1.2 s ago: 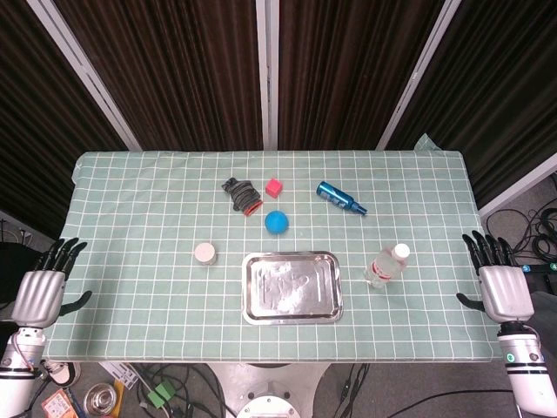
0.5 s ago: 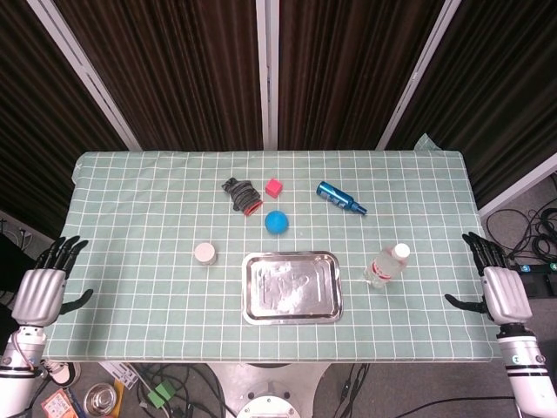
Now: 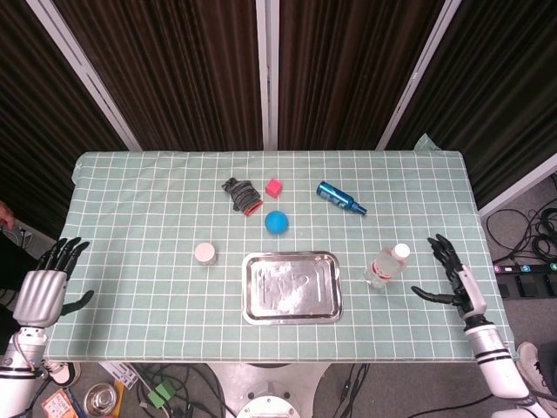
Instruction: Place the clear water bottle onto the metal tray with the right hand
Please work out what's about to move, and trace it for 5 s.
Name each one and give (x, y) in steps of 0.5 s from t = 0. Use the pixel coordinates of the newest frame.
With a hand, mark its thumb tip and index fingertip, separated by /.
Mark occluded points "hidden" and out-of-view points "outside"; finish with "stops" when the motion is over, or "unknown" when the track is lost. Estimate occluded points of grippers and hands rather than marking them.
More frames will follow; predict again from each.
clear water bottle: (386, 266) (386, 265) (386, 263) (392, 240) (411, 233) (386, 241) (383, 247) (397, 244) (337, 258) (311, 275) (308, 284)
right robot hand: (413, 287)/(428, 239) (381, 280)/(391, 237) (369, 269)/(373, 253) (372, 248)/(377, 230) (391, 238)/(397, 223) (368, 246)/(373, 230) (365, 252)/(370, 236) (378, 250)/(384, 234) (321, 267)/(324, 249) (296, 287)/(297, 264) (304, 301)/(299, 254)

